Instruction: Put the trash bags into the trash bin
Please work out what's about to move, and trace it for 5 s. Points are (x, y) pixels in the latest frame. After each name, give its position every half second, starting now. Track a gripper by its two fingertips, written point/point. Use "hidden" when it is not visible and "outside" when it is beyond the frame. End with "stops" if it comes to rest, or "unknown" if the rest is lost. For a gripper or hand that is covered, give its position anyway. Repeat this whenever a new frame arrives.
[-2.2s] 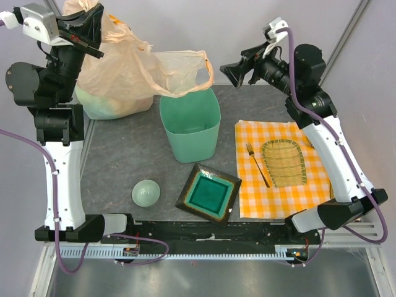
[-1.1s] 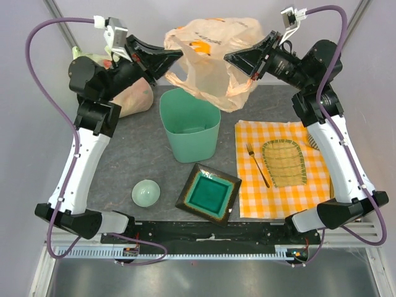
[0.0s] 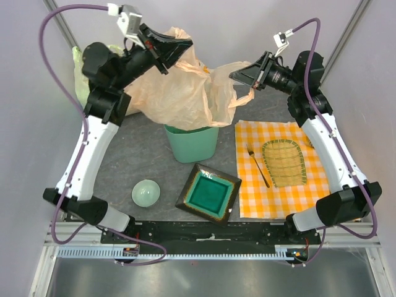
peach plastic bag with banana print: (184, 92) (197, 88) (196, 88) (206, 103) (207, 98) (206, 99) (202, 101) (197, 106) stops
robot's left gripper: (192, 40)/(192, 40) (194, 45)/(203, 53) (112, 52)/(126, 58) (179, 99)/(183, 102) (176, 99)/(185, 105) (169, 76)/(182, 92) (191, 93)/(201, 104) (183, 112)/(183, 112) (162, 83)/(176, 93) (209, 107)/(217, 128) (198, 114)/(199, 115)
robot's right gripper: (231, 74)/(231, 74) (246, 76)/(246, 76) (247, 78)/(247, 78) (246, 73)/(246, 73) (243, 71)/(243, 71) (235, 69)/(235, 69) (220, 74)/(220, 74) (208, 81)/(208, 81) (208, 86)/(208, 86) stops

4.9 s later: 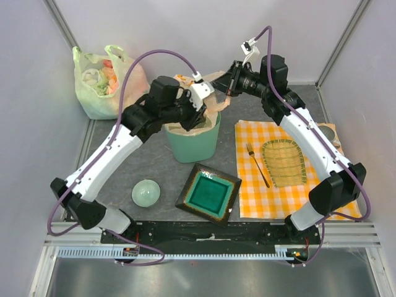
peach plastic bag with banana print: (195, 106) (191, 110) (187, 114) (187, 116) (186, 116) (184, 114) (180, 108) (184, 111) stops
robot's left gripper: (202, 114)/(205, 118) (147, 113)/(147, 113) (141, 137)/(141, 137) (144, 141)/(144, 141) (124, 99)/(140, 108) (165, 79)/(177, 93) (168, 69)/(169, 70) (167, 90)/(167, 90) (165, 98)/(171, 99) (126, 90)/(140, 93) (149, 123)/(149, 123)
robot's right gripper: (209, 85)/(209, 85) (227, 98)/(227, 98) (231, 126)/(231, 126) (230, 125)/(230, 125) (230, 119)/(237, 115) (232, 114)/(234, 112) (231, 108)/(231, 108) (227, 107)/(227, 107) (224, 110)/(224, 110) (224, 111)/(224, 111) (223, 114)/(223, 114)

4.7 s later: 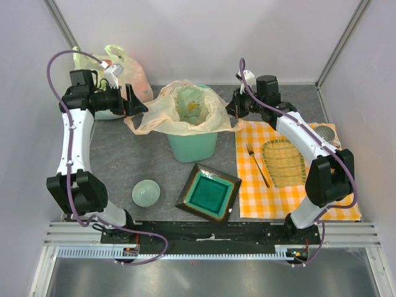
peach plastic bag with banana print: (185, 111) (186, 110) (186, 111) (186, 112) (187, 116) (186, 116) (186, 117) (188, 117) (189, 118) (188, 119) (183, 123)
green trash bin: (190, 123) (190, 123) (189, 123) (188, 124) (188, 127) (187, 128) stops
robot's left gripper: (134, 107)/(147, 109) (150, 125)/(150, 125) (152, 137)/(152, 137) (153, 138)/(153, 138) (142, 137)/(142, 137) (150, 140)/(150, 140) (141, 135)/(147, 136) (130, 102)/(140, 107) (160, 60)/(169, 66) (162, 69)/(171, 72) (164, 73)/(171, 76)
robot's right gripper: (224, 111)/(224, 111) (222, 116)/(222, 116) (217, 120)/(217, 120) (214, 123)/(214, 123) (230, 125)/(230, 125) (220, 127)/(220, 127) (219, 129)/(222, 128) (226, 120)/(235, 116) (206, 114)/(214, 99) (188, 145)/(186, 125) (194, 151)/(194, 151)

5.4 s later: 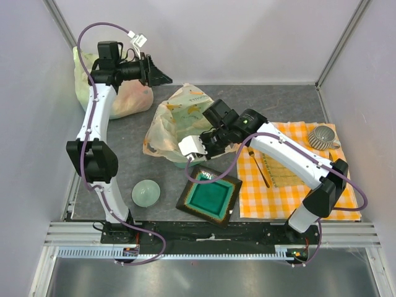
robot's left gripper: (168, 78)/(173, 81) (187, 86)/(189, 87) (189, 97)/(189, 97) (188, 106)/(188, 106) (182, 106)/(186, 106) (138, 73)/(149, 75) (147, 91)/(156, 95) (156, 103)/(166, 107) (159, 111)/(159, 111) (154, 115)/(154, 115) (151, 92)/(157, 99)
robot's right gripper: (202, 154)/(202, 154) (203, 154)/(203, 154) (202, 153)/(202, 153) (202, 152)/(202, 152) (198, 150)/(198, 150) (191, 142)/(191, 124) (191, 101)/(198, 84) (184, 103)/(187, 86) (188, 93)/(188, 93) (186, 95)/(186, 95) (188, 99)/(191, 87)

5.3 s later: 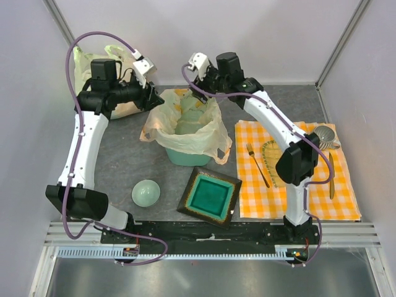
robot's left gripper: (159, 93)/(164, 100) (176, 100)/(180, 110) (184, 109)/(185, 117) (188, 116)/(188, 120) (182, 127)/(181, 131) (181, 138)/(180, 141) (187, 136)/(185, 143) (184, 129)/(183, 138) (184, 112)/(185, 125) (157, 107)/(164, 118) (154, 139)/(159, 149)
robot's right gripper: (193, 95)/(202, 79) (203, 95)/(216, 86) (205, 99)/(205, 99) (201, 100)/(201, 100) (199, 100)/(199, 100) (198, 100)/(198, 100) (200, 100)/(200, 100) (201, 99)/(201, 99) (200, 100)/(200, 100) (197, 98)/(197, 98) (194, 93)/(194, 93)

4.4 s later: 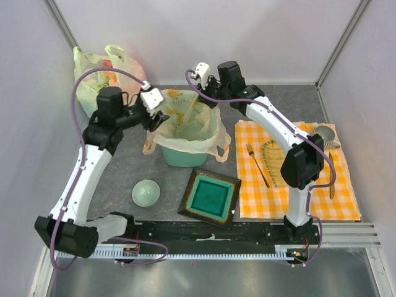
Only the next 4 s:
peach plastic bag with banana print: (188, 123) (184, 118) (183, 117) (182, 116) (180, 114) (179, 113) (180, 113) (186, 113) (189, 112)
green trash bin: (186, 129) (183, 124) (183, 123) (182, 122) (181, 121) (181, 120) (181, 120) (185, 119) (188, 119)
robot's left gripper: (162, 103)/(170, 116) (154, 138)/(159, 148) (151, 130)/(156, 139) (155, 131)/(155, 133) (162, 137)/(162, 138) (156, 133)/(164, 145) (128, 105)/(134, 108) (154, 127)/(158, 131) (130, 112)/(146, 119)
robot's right gripper: (198, 99)/(198, 99) (194, 94)/(194, 94) (194, 93)/(194, 93) (195, 93)/(195, 93) (194, 90)/(194, 90) (186, 90)/(195, 75) (183, 81)/(197, 64) (216, 95)/(233, 84) (245, 87)/(263, 81)

